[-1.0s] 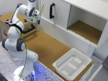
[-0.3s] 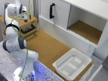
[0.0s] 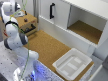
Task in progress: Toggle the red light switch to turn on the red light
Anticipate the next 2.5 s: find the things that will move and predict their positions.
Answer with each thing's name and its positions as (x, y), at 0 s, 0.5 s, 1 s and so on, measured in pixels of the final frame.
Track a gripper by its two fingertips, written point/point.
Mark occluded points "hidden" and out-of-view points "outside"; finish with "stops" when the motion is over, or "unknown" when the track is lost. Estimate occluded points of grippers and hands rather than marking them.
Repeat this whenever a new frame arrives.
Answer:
gripper: (17, 16)/(10, 17) (11, 14)/(5, 15) (9, 14)/(3, 16) (6, 16)/(4, 17) (6, 18)/(6, 18) (6, 17)/(6, 17)

